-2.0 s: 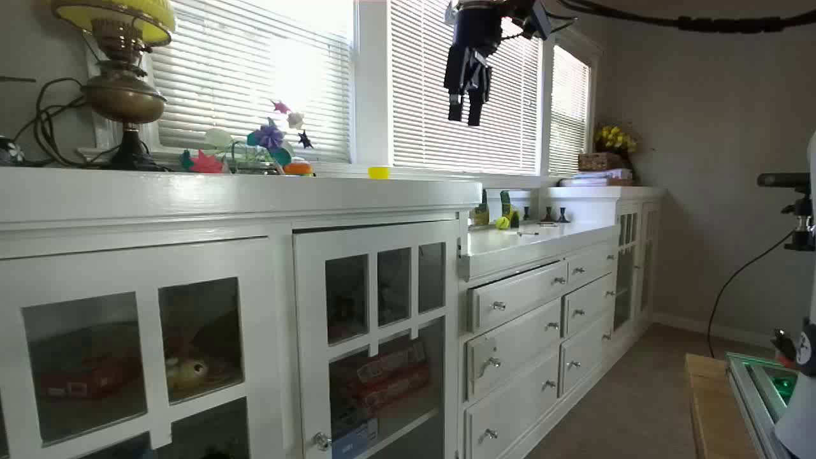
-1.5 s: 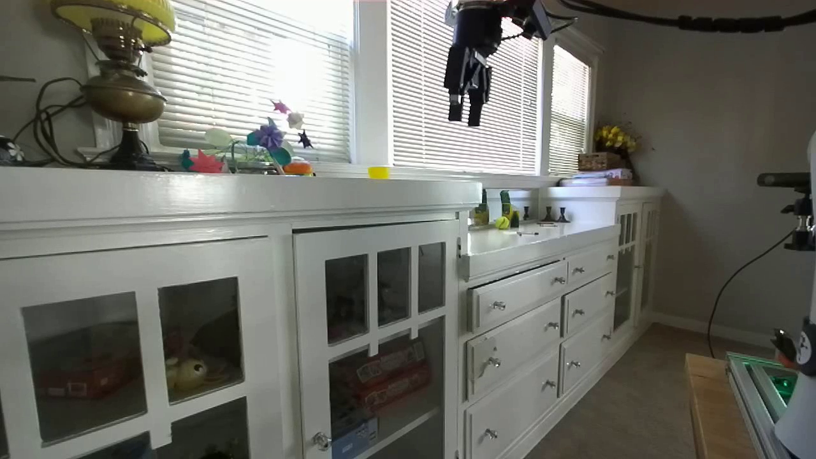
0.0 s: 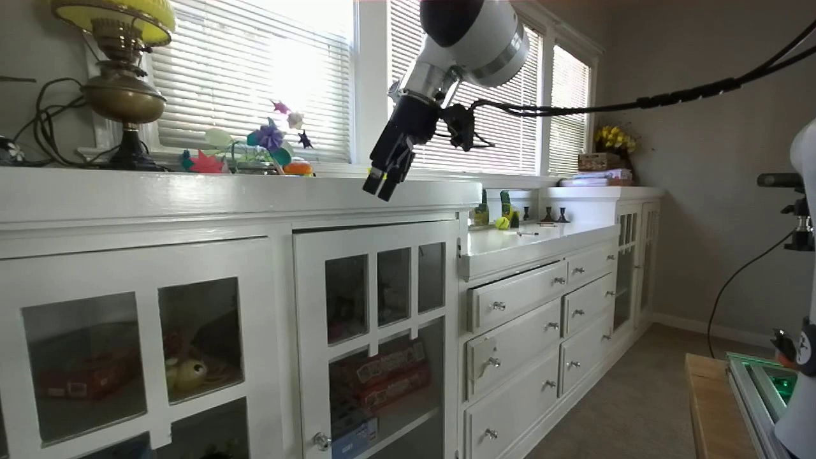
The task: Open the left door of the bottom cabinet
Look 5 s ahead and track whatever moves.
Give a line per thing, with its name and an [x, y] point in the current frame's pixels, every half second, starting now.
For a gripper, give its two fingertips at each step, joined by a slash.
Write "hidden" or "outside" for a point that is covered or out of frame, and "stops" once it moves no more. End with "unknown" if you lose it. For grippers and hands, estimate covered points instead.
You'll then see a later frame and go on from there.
gripper: [383, 199]/[370, 193] [326, 213]/[317, 212] [321, 237]/[317, 243] [311, 252]/[307, 261] [294, 253]/[288, 265] [280, 254]/[273, 270] [275, 254]/[266, 271] [277, 255]/[269, 271] [289, 261]/[288, 273] [297, 274]/[312, 281] [298, 187]/[339, 159]

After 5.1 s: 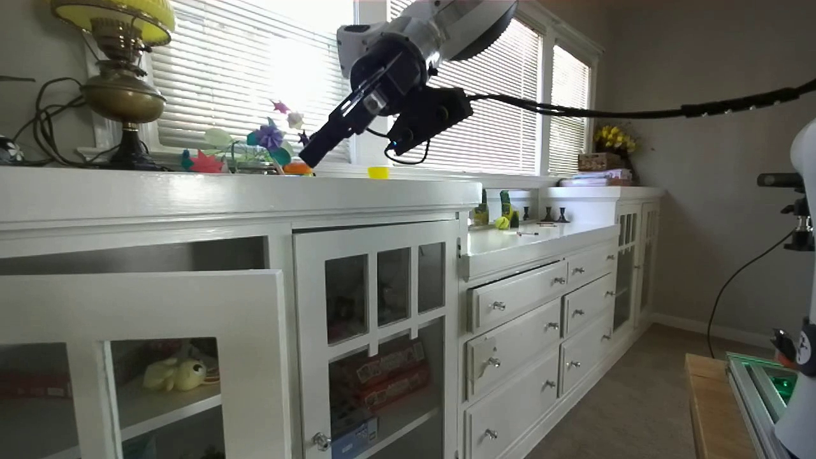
white glass-paned cabinet door: [140, 371] [138, 372] [138, 372] [138, 372] [136, 373] [125, 379] [107, 388] [71, 400] hidden hidden hidden
gripper: [310, 164]/[352, 132] [340, 210]/[380, 191] [284, 276]/[315, 287] [264, 281]/[293, 295] [238, 283]/[270, 298] [186, 281]/[220, 298] [113, 314]/[152, 336] outside/[22, 385] outside outside outside

